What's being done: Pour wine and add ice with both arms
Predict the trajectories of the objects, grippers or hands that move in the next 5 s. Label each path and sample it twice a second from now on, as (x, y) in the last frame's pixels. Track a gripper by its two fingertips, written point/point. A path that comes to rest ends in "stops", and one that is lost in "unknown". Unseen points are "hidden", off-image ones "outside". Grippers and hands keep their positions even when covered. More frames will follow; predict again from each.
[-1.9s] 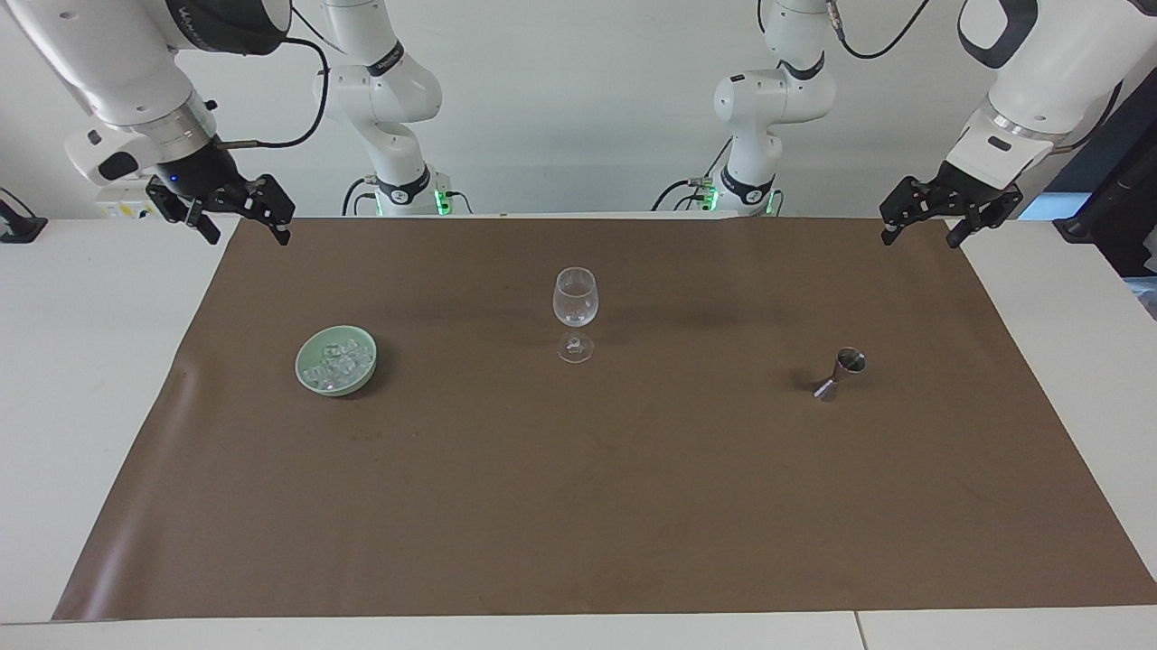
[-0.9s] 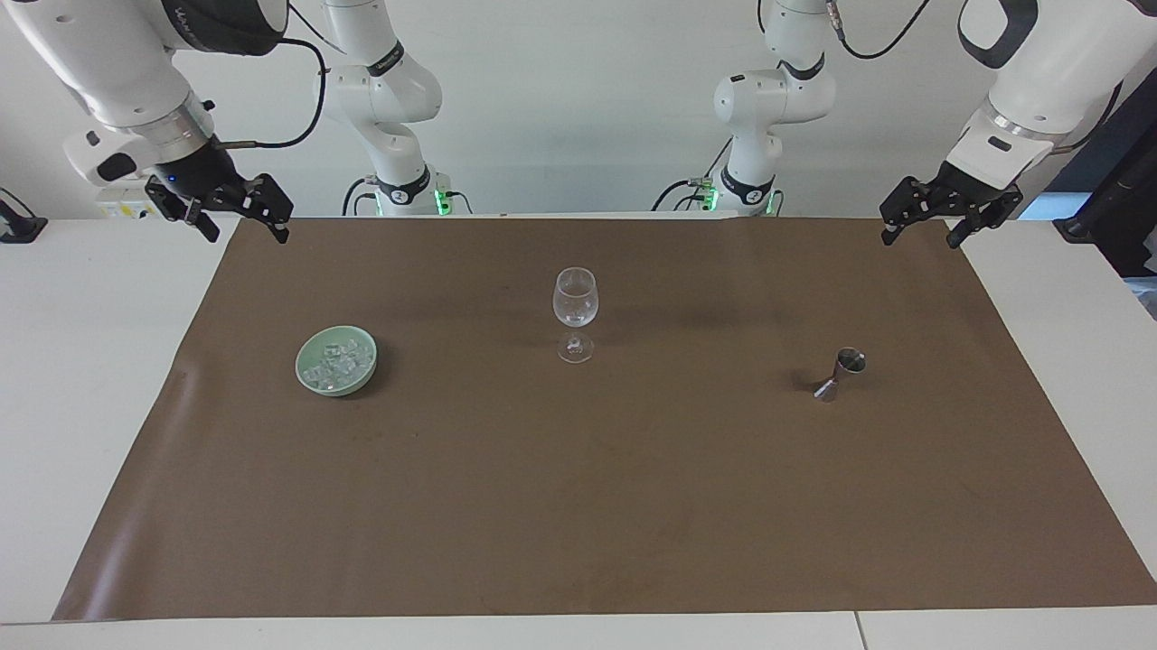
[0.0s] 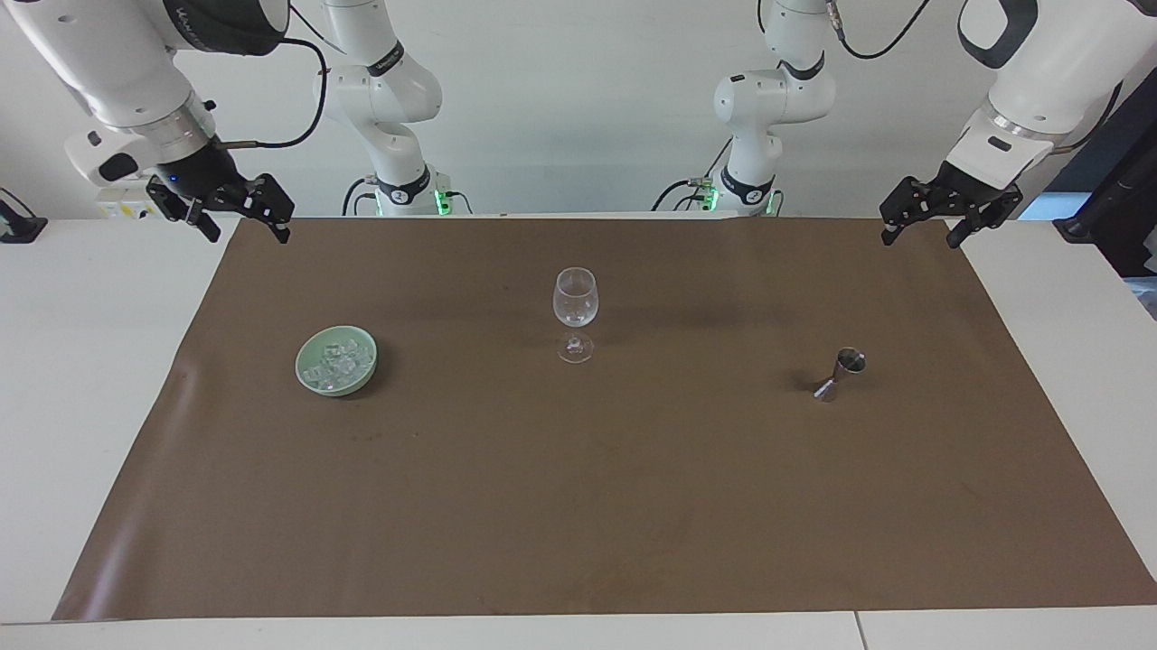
robot's left gripper: (890, 240)/(951, 242) (888, 240)/(948, 242) (888, 304)/(946, 305) (890, 375)/(931, 354) (923, 422)/(925, 377) (917, 429)/(900, 378) (894, 410)/(874, 361) (891, 394)/(866, 349) (871, 380)/(841, 340) (862, 395)/(825, 357) (853, 397)/(817, 359)

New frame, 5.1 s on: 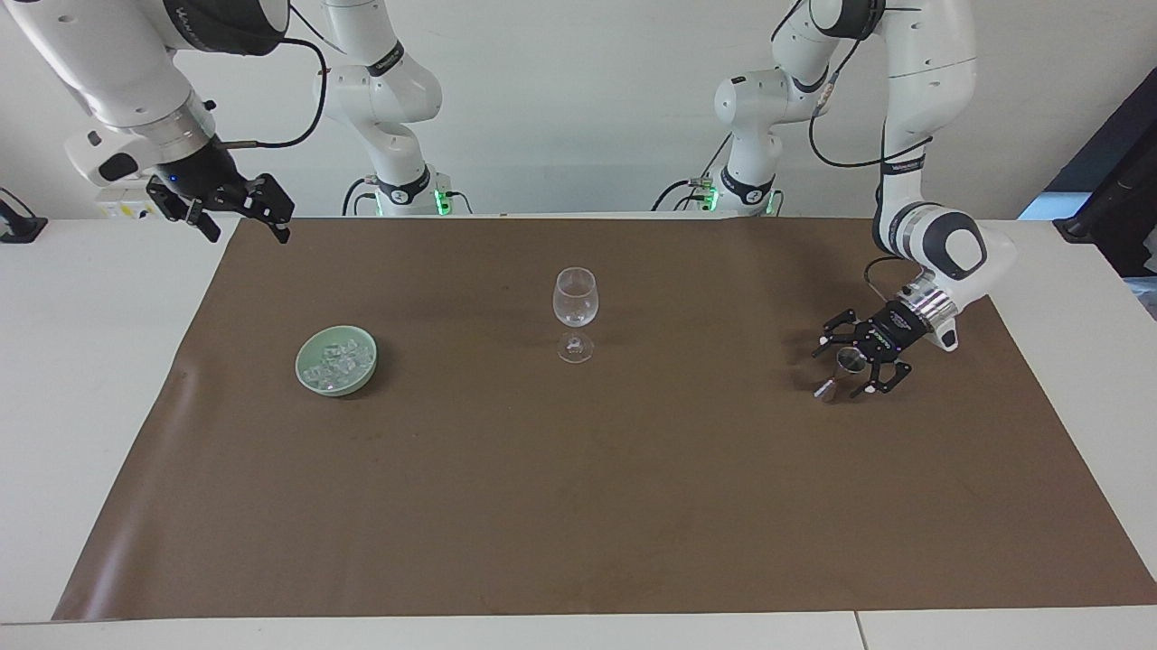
steel jigger: (839, 374) (839, 374) (839, 372) (841, 352) (802, 311) (722, 271) (663, 264) (634, 271) (619, 280) stops
robot's left gripper: (853, 397)/(817, 359) (839, 392)/(819, 371) (836, 387)/(827, 378) (844, 371)/(834, 361) (804, 329)/(795, 319) (721, 282)/(715, 271) (662, 279)/(658, 268) (637, 287)/(633, 276) (619, 295)/(617, 285) stops
robot's right gripper: (218, 237)/(283, 238) (218, 237)/(283, 238) (218, 237)/(283, 238) (218, 237)/(283, 238) (218, 237)/(283, 238) (218, 237)/(283, 238) (217, 237)/(282, 238) (218, 237)/(283, 238) (221, 237)/(286, 238) (242, 257)/(304, 257) (273, 276)/(331, 275)

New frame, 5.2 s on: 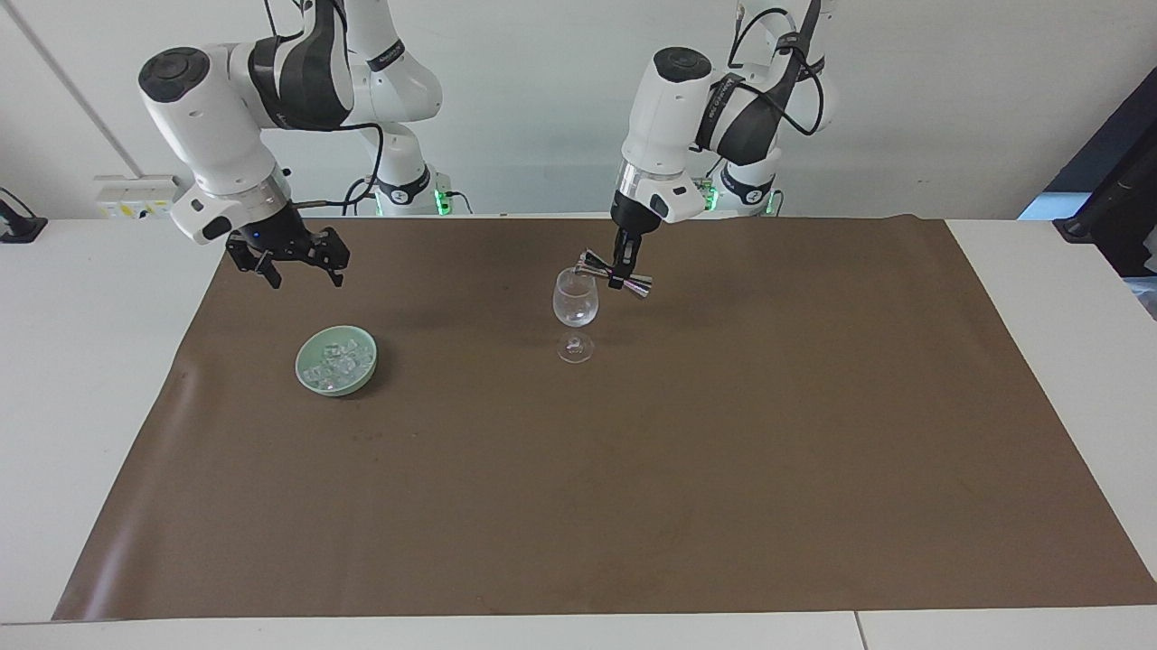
steel jigger: (613, 274) (615, 270) (614, 267) (611, 264) (615, 268) (647, 282) (735, 306) (809, 335) (834, 366) (851, 387) (849, 386)
robot's left gripper: (615, 287)/(616, 278) (616, 282)/(618, 275) (618, 279)/(621, 273) (613, 276)/(617, 270) (619, 282)/(620, 274) (637, 293)/(636, 284) (736, 320)/(732, 310) (817, 353)/(811, 343) (833, 381)/(825, 371) (855, 404)/(847, 394) (845, 400)/(836, 391)
robot's right gripper: (279, 284)/(337, 283) (296, 329)/(350, 328) (315, 348)/(357, 347) (319, 358)/(359, 358) (323, 360)/(362, 360) (319, 361)/(355, 362) (321, 361)/(354, 362) (324, 361)/(355, 362) stops

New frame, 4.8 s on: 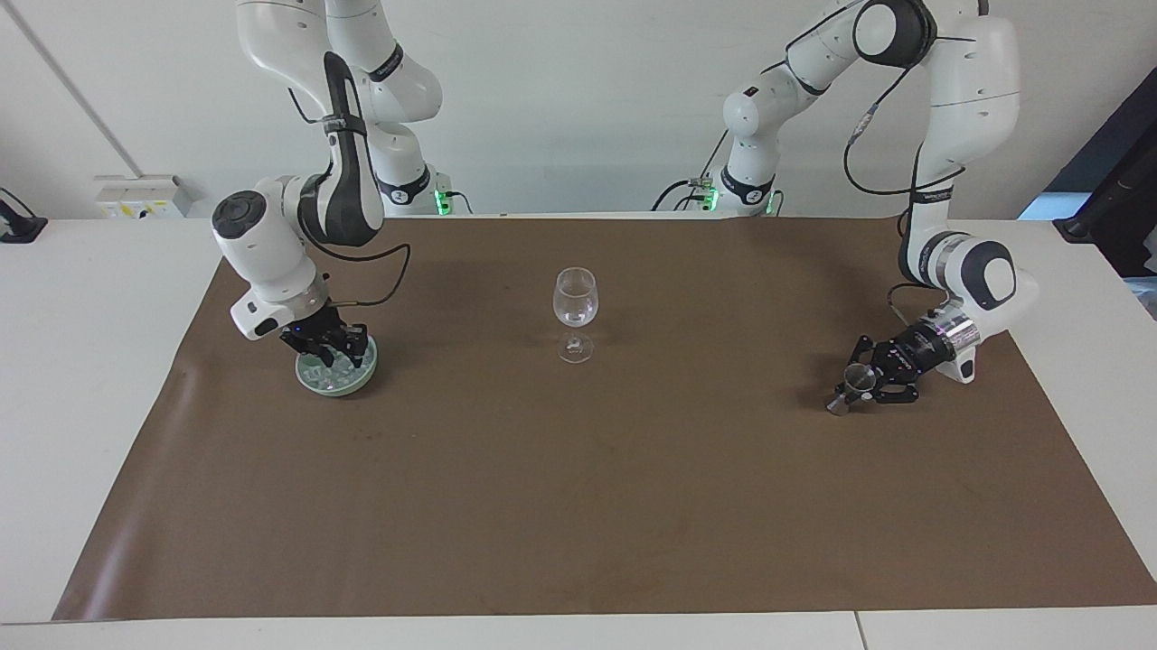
clear ice cube: (347, 359) (347, 360) (347, 361) (346, 361) (344, 361) (351, 342) (406, 298) (537, 255) (588, 262) (583, 279) (578, 302)
robot's left gripper: (850, 402)/(841, 393) (847, 400)/(834, 386) (883, 396)/(849, 359) (924, 383)/(911, 348) (962, 374)/(968, 341) (900, 338)/(938, 321) (860, 295)/(915, 290) (852, 268)/(910, 263) (860, 240)/(920, 238) stops
robot's right gripper: (331, 364)/(358, 365) (335, 363)/(357, 364) (340, 363)/(354, 363) (341, 363)/(353, 363) (340, 363)/(352, 364) (344, 342)/(357, 342) (403, 295)/(417, 295) (534, 252)/(549, 250) (581, 267)/(595, 266) (576, 276)/(590, 275) (573, 273)/(591, 272)

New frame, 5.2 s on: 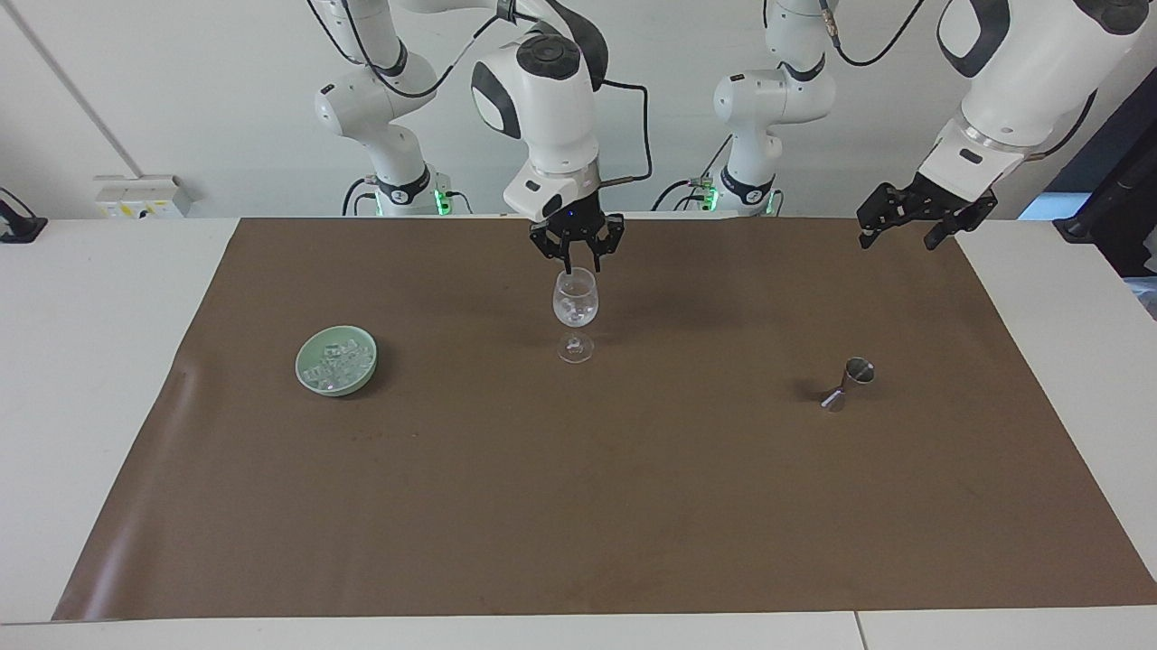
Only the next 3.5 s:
robot's right gripper: (570, 271)/(597, 269) (551, 271)/(582, 269) (405, 277)/(456, 282) (249, 258)/(310, 264) (209, 243)/(272, 249) (187, 238)/(252, 240) stops

